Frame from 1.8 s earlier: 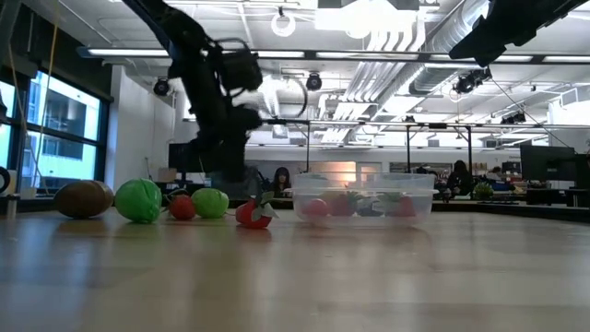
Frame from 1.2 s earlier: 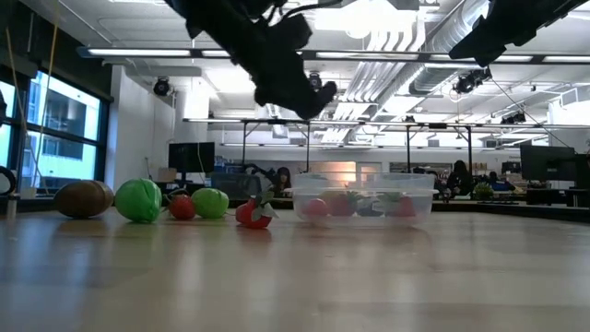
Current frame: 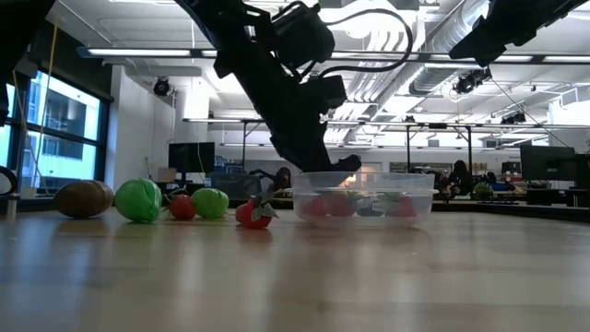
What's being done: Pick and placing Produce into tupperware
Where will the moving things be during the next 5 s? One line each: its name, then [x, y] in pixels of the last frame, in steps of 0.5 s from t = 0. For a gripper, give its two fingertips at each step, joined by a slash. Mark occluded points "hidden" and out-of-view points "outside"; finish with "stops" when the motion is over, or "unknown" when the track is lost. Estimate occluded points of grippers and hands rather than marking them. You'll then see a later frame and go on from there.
dark purple eggplant: [336, 173] [334, 201] stops
dark red leafy strawberry: [343, 205] [357, 205] stops
robot's left gripper: [331, 185]/[335, 185] [330, 185]/[335, 186] [265, 137]/[268, 135] [216, 155]/[214, 155] [210, 185]/[209, 182] [212, 185]/[206, 183] [214, 203]/[205, 202] [217, 212]/[207, 212] [221, 211]/[210, 211] [220, 210]/[211, 211] [215, 211]/[209, 212]

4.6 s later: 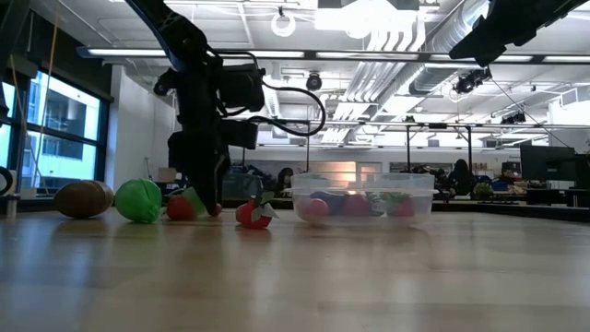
light green round vegetable: [197, 202] [198, 203] [200, 203] [202, 203] [214, 181] [263, 138] [319, 106] [322, 138] [325, 166] [330, 176] [335, 177]
small dark red berry: [215, 209] [221, 210] [224, 210] stops
robot's left gripper: [219, 211]/[212, 211] [209, 212]/[203, 213] [206, 212]/[202, 214] [207, 211]/[205, 213] [212, 202]/[210, 204] [287, 112]/[289, 107] [335, 119]/[337, 117] [336, 166]/[335, 168] [332, 169]/[331, 172] [325, 153]/[323, 156] [245, 145]/[242, 145]

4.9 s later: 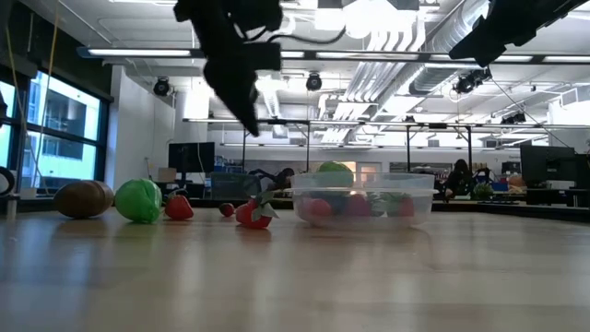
small dark red berry: [227, 210] [227, 210] [227, 210] [227, 210] [228, 210] [243, 195] [278, 157] [313, 119] [313, 149] [312, 165] [311, 179]
robot's left gripper: [256, 136]/[253, 136] [229, 187]/[227, 187] [232, 205]/[230, 207] [229, 215]/[226, 218] [229, 215]/[228, 217] [231, 215]/[231, 216] [271, 186]/[270, 185] [316, 124]/[316, 123] [318, 162]/[317, 162] [313, 170]/[313, 169] [313, 174]/[312, 174]

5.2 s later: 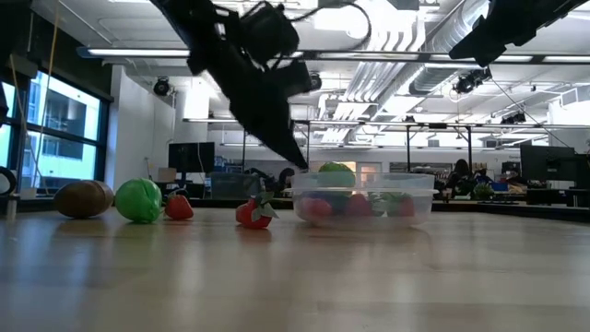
pinkish red round fruit: [247, 214] [247, 214] [247, 214] [247, 214] [247, 214] [252, 206] [274, 166] [296, 127] [317, 141] [319, 161] [324, 191]
robot's left gripper: [306, 167]/[305, 166] [252, 167]/[249, 164] [250, 185]/[245, 184] [257, 207]/[251, 207] [254, 216]/[248, 217] [254, 216]/[248, 217] [256, 214]/[253, 214] [288, 132]/[287, 130] [321, 147]/[320, 146] [324, 164]/[322, 164] [324, 164]/[322, 164]

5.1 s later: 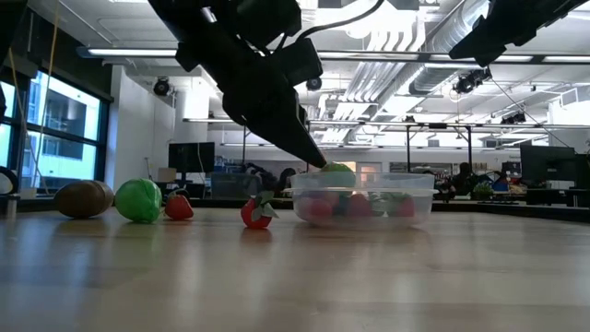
pinkish red round fruit: [325, 197] [329, 202] [333, 207] stops
strawberry with large leaves: [257, 213] [257, 213] [257, 213] [257, 213] [257, 213] [257, 213] [257, 213] [257, 213] [273, 156] [322, 118] [324, 161]
robot's left gripper: [324, 164]/[322, 164] [316, 138]/[312, 136] [267, 142]/[262, 140] [249, 184]/[243, 184] [256, 193]/[246, 192] [265, 214]/[256, 217] [268, 217]/[260, 219] [267, 218]/[260, 219] [283, 158]/[280, 156] [328, 122]/[327, 120] [330, 165]/[328, 164]

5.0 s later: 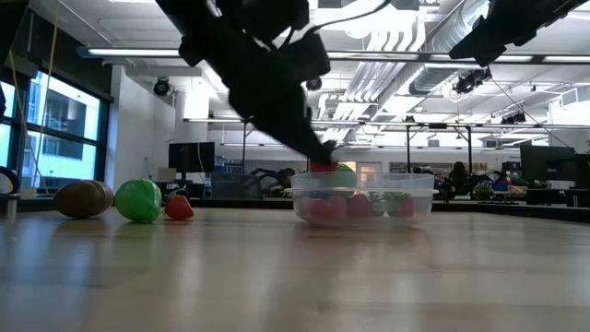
strawberry with large leaves: [324, 161] [324, 163] [323, 187] [320, 199] stops
robot's left gripper: [330, 165]/[328, 164] [329, 168]/[327, 168] [332, 165]/[331, 165] [330, 166]/[328, 167] [261, 137]/[257, 136] [166, 133]/[171, 135] [106, 125]/[127, 136] [85, 143]/[111, 148] [85, 174]/[112, 177] [72, 195]/[106, 199] [71, 208]/[105, 211]

